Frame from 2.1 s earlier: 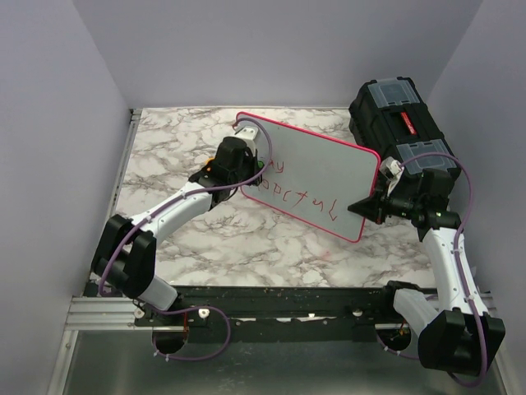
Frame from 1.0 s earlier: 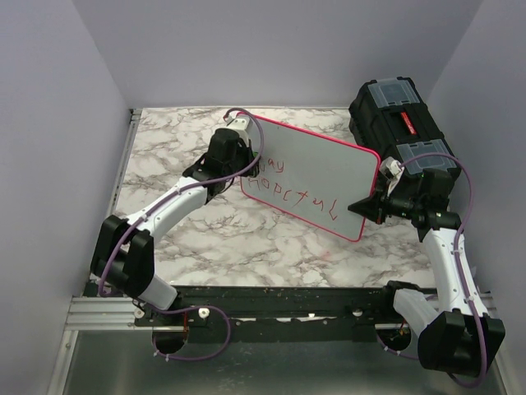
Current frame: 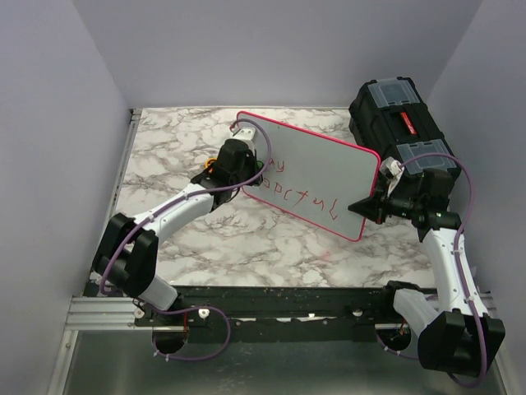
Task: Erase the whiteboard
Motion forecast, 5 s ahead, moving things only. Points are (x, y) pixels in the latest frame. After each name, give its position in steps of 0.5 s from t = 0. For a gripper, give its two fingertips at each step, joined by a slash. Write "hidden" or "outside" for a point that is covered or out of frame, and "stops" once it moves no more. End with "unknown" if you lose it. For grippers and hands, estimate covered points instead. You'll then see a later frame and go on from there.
green and black eraser: (256, 170) (251, 169) (256, 173) (256, 173) (254, 172) (255, 173) (256, 174) (255, 172) (262, 176) (266, 178) (255, 170)
robot's left gripper: (259, 170)/(259, 170) (252, 169)/(253, 169) (248, 167)/(248, 167) (257, 172)/(258, 172) (261, 175)/(261, 175) (257, 173)/(258, 173) (257, 173)/(257, 173) (268, 178)/(268, 178) (251, 168)/(252, 168) (263, 176)/(263, 176) (268, 175)/(269, 175)

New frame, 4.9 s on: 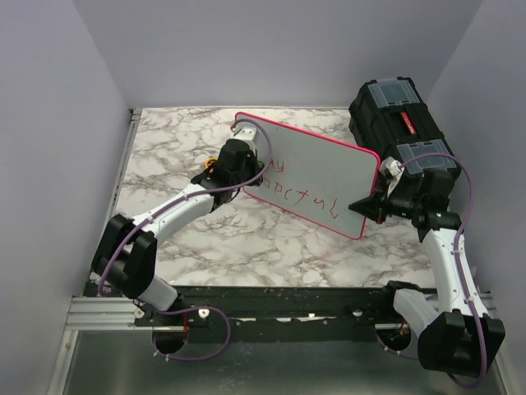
green and black eraser: (256, 170) (251, 168) (269, 171) (260, 165) (260, 164) (269, 170) (268, 169) (270, 170) (254, 160) (267, 166) (270, 166)
robot's left gripper: (259, 170)/(259, 170) (255, 168)/(255, 168) (269, 171)/(270, 171) (271, 168)/(272, 168) (253, 159)/(253, 159) (272, 170)/(273, 170) (274, 172)/(274, 172) (264, 166)/(265, 166) (260, 163)/(260, 163) (271, 167)/(272, 167) (265, 163)/(266, 163)

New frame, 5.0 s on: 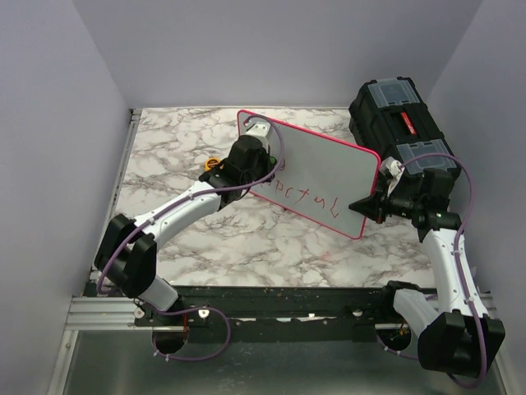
green and black eraser: (270, 166) (256, 159) (275, 161) (269, 159) (264, 157) (257, 157) (274, 165) (277, 168) (272, 165) (282, 171) (292, 176)
robot's left gripper: (271, 166)/(272, 166) (257, 158)/(258, 158) (274, 160)/(275, 160) (279, 164)/(280, 164) (277, 162)/(277, 162) (272, 162)/(273, 162) (285, 167)/(285, 167) (269, 162)/(270, 162) (272, 164)/(272, 164) (286, 167)/(287, 167) (267, 158)/(267, 158)

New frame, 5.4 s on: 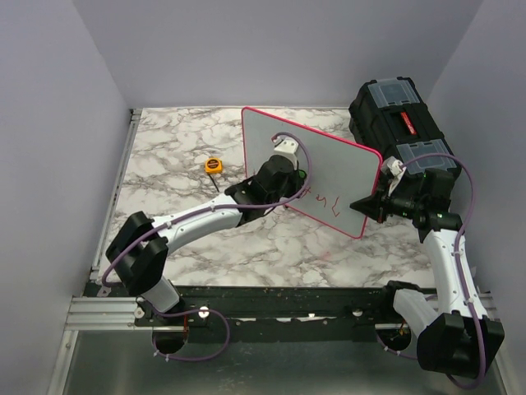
green and black eraser: (300, 180) (268, 168) (289, 179) (264, 165) (258, 164) (260, 169) (274, 175) (288, 181) (247, 169) (252, 168) (256, 167)
robot's left gripper: (299, 179)/(300, 179) (259, 162)/(260, 162) (299, 183)/(300, 183) (257, 159)/(258, 159) (300, 181)/(301, 181) (264, 169)/(264, 169) (275, 174)/(276, 174) (289, 178)/(290, 178) (252, 169)/(253, 169) (291, 184)/(292, 184) (260, 166)/(260, 166)

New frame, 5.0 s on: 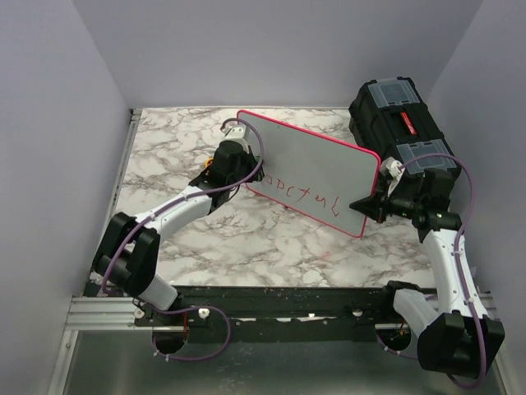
green and black eraser: (256, 167) (274, 164) (279, 129) (306, 166) (327, 169) (295, 149) (272, 138) (287, 131) (266, 124) (255, 153) (253, 185)
robot's left gripper: (260, 166)/(260, 166) (298, 187)/(298, 187) (282, 127)/(282, 127) (306, 179)/(307, 179) (344, 158)/(345, 158) (283, 147)/(283, 147) (265, 132)/(266, 132) (311, 134)/(311, 134) (272, 120)/(273, 120) (256, 160)/(256, 160) (256, 190)/(256, 190)

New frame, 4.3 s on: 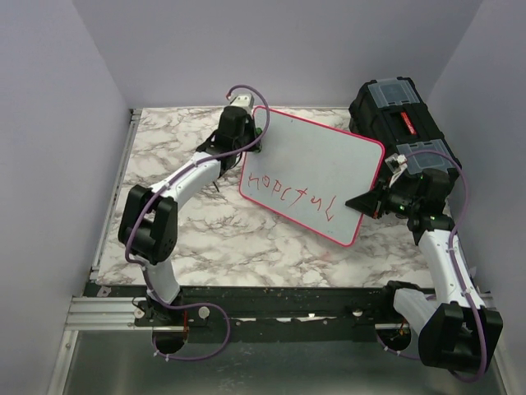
green and black eraser: (256, 139) (254, 170) (249, 181) (242, 195) (245, 190) (246, 178) (243, 195) (242, 198) (243, 196) (249, 172) (246, 186)
robot's left gripper: (258, 138)/(259, 138) (255, 182)/(255, 182) (250, 182)/(251, 182) (243, 184)/(244, 184) (249, 186)/(250, 186) (248, 171)/(249, 171) (246, 191)/(247, 191) (249, 168)/(249, 168) (246, 195)/(247, 195) (253, 164)/(253, 164) (250, 183)/(250, 183)

